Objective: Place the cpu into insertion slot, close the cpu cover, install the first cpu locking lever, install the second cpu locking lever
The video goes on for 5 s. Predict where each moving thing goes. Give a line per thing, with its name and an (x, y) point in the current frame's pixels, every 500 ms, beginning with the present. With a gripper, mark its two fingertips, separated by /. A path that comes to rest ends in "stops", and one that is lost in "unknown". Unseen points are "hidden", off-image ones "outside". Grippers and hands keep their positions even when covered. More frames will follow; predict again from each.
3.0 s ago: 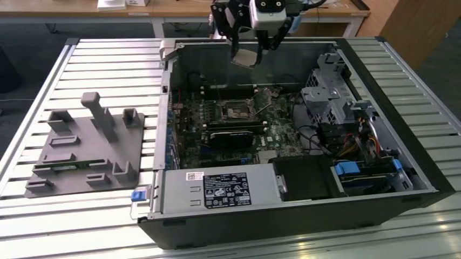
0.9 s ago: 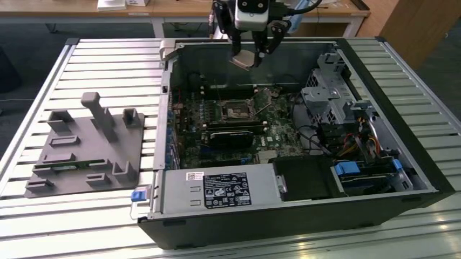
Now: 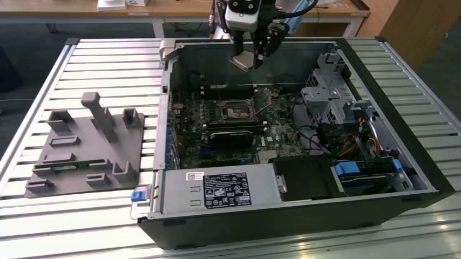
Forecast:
silver CPU chip: (244, 60) (245, 61) (245, 62) (245, 63) (245, 63) (245, 64) (245, 66) (245, 68) (245, 69) stops
gripper: (255, 73)/(239, 62) (255, 74)/(240, 62) (255, 75)/(241, 63) (255, 76)/(242, 63) (254, 77)/(244, 63) (254, 78)/(245, 64) (253, 79)/(246, 65) (252, 81)/(245, 67) (251, 85)/(246, 70) stops

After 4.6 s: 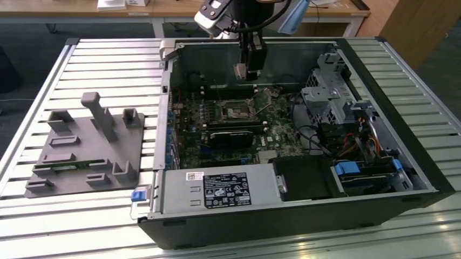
silver CPU chip: (244, 70) (244, 71) (243, 73) (243, 75) (243, 78) (243, 79) (242, 82) (242, 84) (241, 86) (241, 88) (241, 90)
gripper: (250, 85)/(246, 71) (249, 85)/(245, 71) (248, 87)/(245, 73) (248, 89)/(244, 75) (247, 91)/(244, 78) (247, 93)/(243, 79) (246, 95)/(243, 82) (246, 98)/(242, 84) (246, 99)/(242, 86) (245, 101)/(242, 88) (245, 103)/(242, 90)

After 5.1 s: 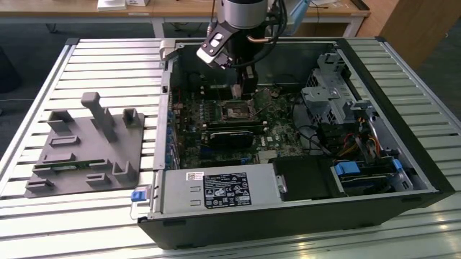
silver CPU chip: (241, 91) (241, 91) (241, 92) (241, 93) (241, 95) (241, 97) (240, 99) (240, 101) (239, 103) stops
gripper: (245, 104)/(242, 90) (245, 104)/(241, 91) (245, 104)/(241, 91) (244, 106)/(241, 93) (244, 108)/(241, 95) (243, 110)/(240, 97) (242, 112)/(239, 99) (241, 114)/(238, 101) (241, 115)/(238, 102) stops

